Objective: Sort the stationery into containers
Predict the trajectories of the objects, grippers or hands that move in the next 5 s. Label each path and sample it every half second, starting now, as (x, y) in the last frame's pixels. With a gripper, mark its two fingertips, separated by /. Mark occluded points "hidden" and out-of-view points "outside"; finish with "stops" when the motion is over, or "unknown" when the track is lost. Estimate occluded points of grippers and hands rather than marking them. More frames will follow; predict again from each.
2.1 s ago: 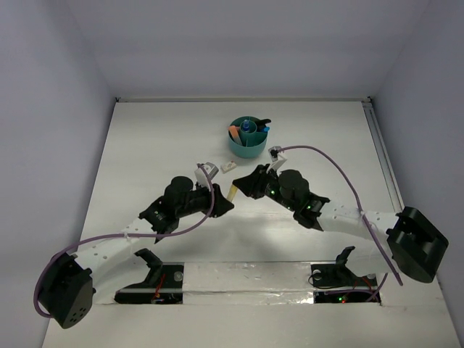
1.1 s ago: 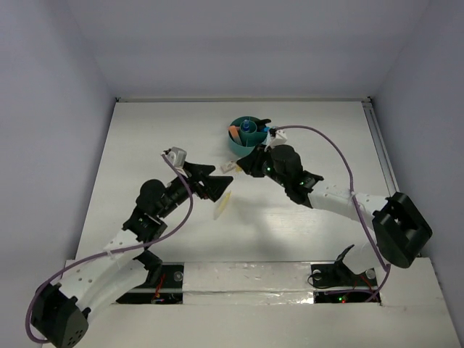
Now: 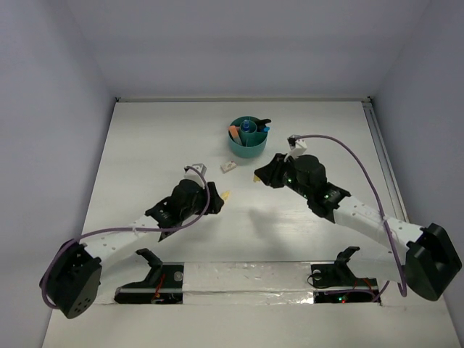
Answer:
yellow highlighter body: (219, 202) (219, 202) hidden hidden hidden hidden (239, 191) (240, 188) (238, 186) stops
yellow highlighter cap: (257, 178) (261, 184) (262, 184) (262, 184) (262, 184) (254, 176) (246, 170) (245, 170) (243, 170) stops
left gripper: (223, 203)/(216, 196) (223, 210)/(217, 199) (225, 208)/(217, 199) (226, 207)/(217, 199) (228, 205)/(218, 199) (236, 200)/(228, 196) (242, 195)/(236, 193) (242, 194)/(236, 191) (241, 192)/(235, 190) stops
right gripper: (254, 172)/(259, 178) (258, 178)/(263, 184) (259, 178)/(264, 184) (259, 178)/(264, 184) (260, 178)/(265, 184) (251, 171)/(255, 176) (243, 165)/(248, 170) (242, 165)/(246, 170) (240, 166)/(245, 171) stops

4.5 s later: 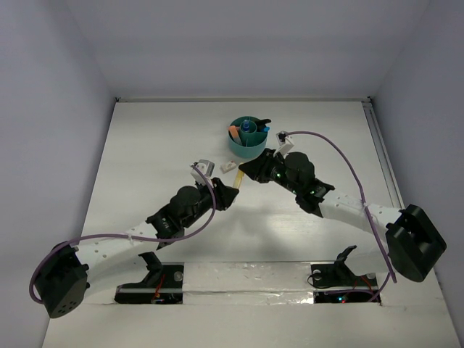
yellow highlighter body: (237, 184) (236, 185) (235, 185) (234, 186) (232, 189) (229, 190) (224, 189) (206, 268) (188, 310) stops
yellow highlighter cap: (241, 170) (240, 171) (239, 172) (238, 173) (235, 173) (234, 175) (229, 175) (236, 244) (237, 236) (232, 223) (229, 214)
left gripper: (239, 191)/(233, 189) (238, 191)/(233, 189) (238, 192)/(232, 190) (237, 192)/(231, 190) (235, 194)/(229, 192) (233, 195)/(227, 192) (227, 195)/(221, 193) (220, 150)/(217, 147) (219, 155)/(216, 153) (215, 164)/(212, 161) (205, 167)/(203, 163)
right gripper: (239, 167)/(243, 171) (238, 168)/(242, 172) (237, 168)/(241, 173) (236, 170)/(240, 175) (233, 172)/(237, 176) (231, 173)/(235, 178) (225, 175)/(229, 179) (232, 240)/(239, 242) (233, 232)/(240, 235) (230, 225)/(239, 230) (221, 242)/(233, 245)

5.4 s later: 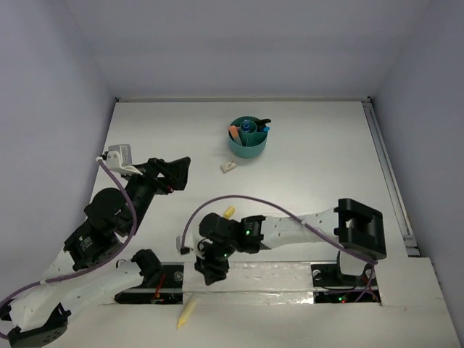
yellow highlighter body: (186, 312) (186, 312) (186, 312) (186, 312) (183, 308) hidden hidden (210, 210) (225, 188) (224, 179) (221, 179)
left gripper: (191, 160)/(188, 157) (181, 166)/(179, 162) (175, 170)/(173, 167) (175, 171)/(173, 167) (174, 172)/(171, 169) (173, 173)/(171, 170) (178, 173)/(176, 171) (193, 181)/(191, 178) (212, 183)/(209, 180) (224, 179)/(220, 176) (227, 176)/(222, 173)
right gripper: (207, 285)/(221, 279) (189, 307)/(202, 303) (174, 323)/(188, 318) (174, 326)/(185, 321) (175, 324)/(183, 322) (175, 319)/(182, 320) (175, 301)/(183, 302) (200, 222)/(206, 227) (223, 186)/(226, 195) stops

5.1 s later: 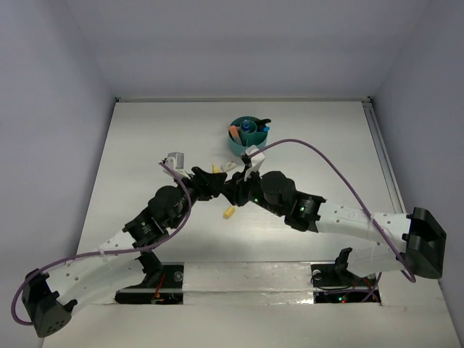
yellow highlighter body: (220, 180) (220, 180) (225, 194) (229, 198) (228, 196) (227, 195) (225, 194) (224, 193) (223, 191) (221, 190) (215, 187)
left gripper: (227, 175)/(223, 173) (226, 176)/(223, 173) (232, 191)/(229, 188) (237, 197)/(233, 194) (236, 195)/(232, 191) (235, 195)/(232, 190) (234, 196)/(231, 191) (233, 196)/(229, 191) (232, 197)/(228, 192) (231, 197)/(227, 193) (224, 194)/(221, 191)
right gripper: (221, 188)/(225, 193) (219, 188)/(224, 193) (231, 199)/(243, 190) (237, 211)/(244, 198) (232, 214)/(238, 202) (227, 215)/(233, 204) (227, 214)/(232, 204) (226, 213)/(231, 203) (226, 213)/(230, 202) (225, 212)/(229, 202) (234, 212)/(241, 205)

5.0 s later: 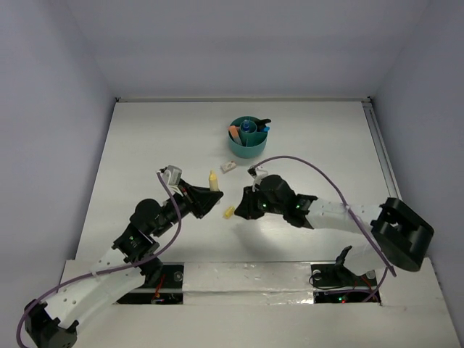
yellow highlighter body: (215, 187) (210, 191) (204, 192) (197, 191) (192, 191) (193, 191) (213, 193) (226, 195) (232, 194) (236, 195) (237, 194)
yellow highlighter cap: (229, 212) (229, 212) (229, 212) (229, 212) (229, 212) hidden (244, 174) (243, 155) (239, 158) (235, 160) (233, 161)
left gripper: (223, 194)/(220, 191) (220, 199)/(216, 196) (215, 199)/(211, 196) (208, 197)/(205, 194) (203, 196)/(199, 193) (204, 195)/(201, 192) (222, 200)/(219, 196) (236, 204)/(233, 199) (241, 203)/(239, 198) (245, 204)/(242, 199) (245, 203)/(243, 198)
right gripper: (234, 212)/(242, 205) (225, 214)/(231, 205) (219, 215)/(227, 207) (217, 216)/(227, 211) (220, 218)/(229, 213) (236, 217)/(242, 214) (238, 168)/(244, 173) (239, 148)/(243, 152) (236, 151)/(239, 155) (231, 153)/(234, 157) (229, 155)/(232, 159)

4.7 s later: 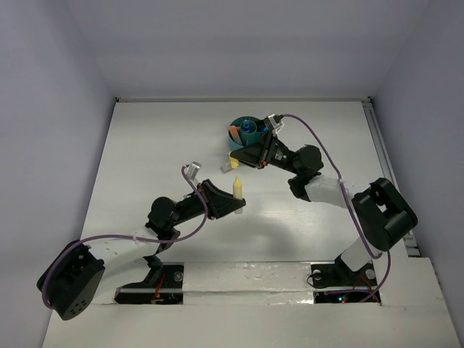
yellow highlighter body: (238, 195) (237, 193) (235, 192) (234, 190) (233, 188) (231, 186) (230, 187) (229, 189) (223, 174) (219, 165) (218, 167)
yellow highlighter cap: (233, 160) (232, 162) (231, 164) (230, 166) (229, 168) (227, 168) (227, 168) (231, 170) (231, 178) (226, 183) (223, 186)
left gripper: (246, 204)/(244, 199) (245, 202)/(243, 198) (244, 200)/(242, 196) (243, 198)/(241, 194) (242, 196)/(240, 192) (241, 194)/(239, 190) (239, 195)/(237, 191) (236, 197)/(234, 192) (229, 180)/(226, 176) (223, 169)/(220, 165) (222, 171)/(219, 168)
right gripper: (230, 154)/(233, 157) (229, 155)/(232, 159) (228, 157)/(231, 161) (227, 159)/(229, 163) (225, 161)/(228, 165) (223, 162)/(226, 166) (224, 164)/(228, 167) (230, 167)/(233, 171) (229, 182)/(235, 178) (226, 201)/(230, 193) (225, 211)/(228, 201)

